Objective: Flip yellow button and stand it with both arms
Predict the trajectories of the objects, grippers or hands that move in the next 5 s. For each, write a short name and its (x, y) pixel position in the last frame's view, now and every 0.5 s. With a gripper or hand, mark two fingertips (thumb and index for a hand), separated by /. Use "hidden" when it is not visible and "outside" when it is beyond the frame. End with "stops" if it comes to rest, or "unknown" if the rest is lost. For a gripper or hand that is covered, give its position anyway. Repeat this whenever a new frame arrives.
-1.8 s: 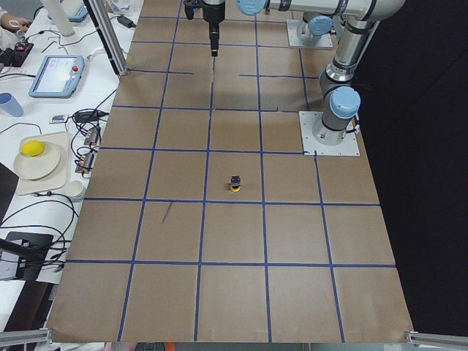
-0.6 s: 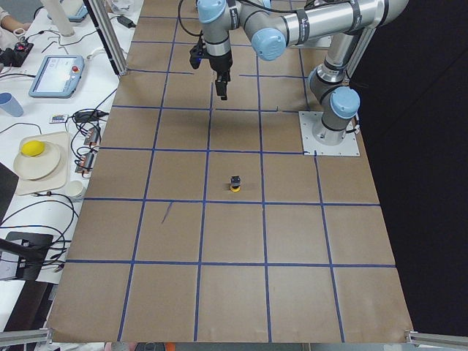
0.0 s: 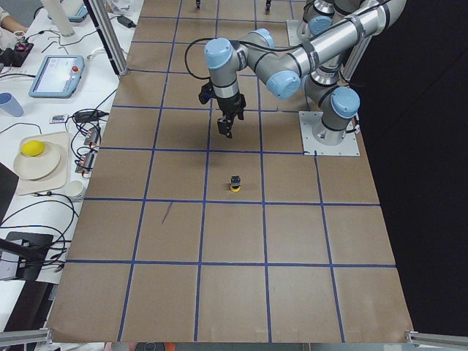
yellow push button with black body: (235, 184) (235, 184) (235, 184) (235, 184) (235, 184) (234, 176) (230, 160) (227, 144) (224, 133) hidden hidden
person's hand: (21, 35)/(24, 39) (28, 29)/(32, 31) (34, 23)/(39, 24) (38, 19)/(43, 20) (27, 31)/(29, 34) (21, 36)/(22, 41) stops
robot's left gripper: (231, 136)/(241, 119) (232, 165)/(249, 152) (232, 177)/(252, 169) (230, 179)/(251, 175) (227, 184)/(248, 180) (227, 186)/(246, 182) (231, 185)/(241, 183) (227, 166)/(236, 163) (219, 115)/(227, 111) (215, 55)/(221, 47) (219, 9)/outside

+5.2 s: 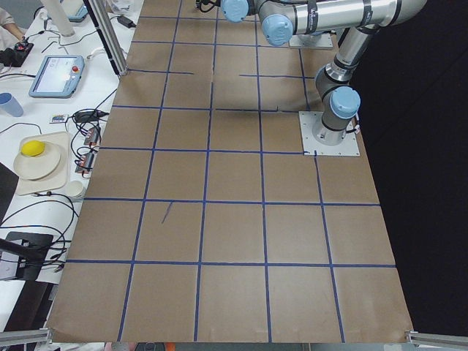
robot's left gripper: outside outside outside outside outside outside outside outside outside (224, 25)/(224, 1) (224, 50)/(226, 33)

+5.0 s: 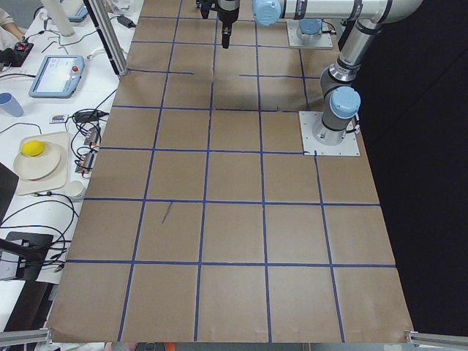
robot's left gripper: (224, 49)/(226, 32) (218, 59)/(223, 46) (218, 66)/(220, 52) stops
robot's right gripper: outside outside outside outside (221, 0)/outside (223, 3)/(229, 0) (224, 4)/(231, 1) (224, 2)/outside outside outside outside

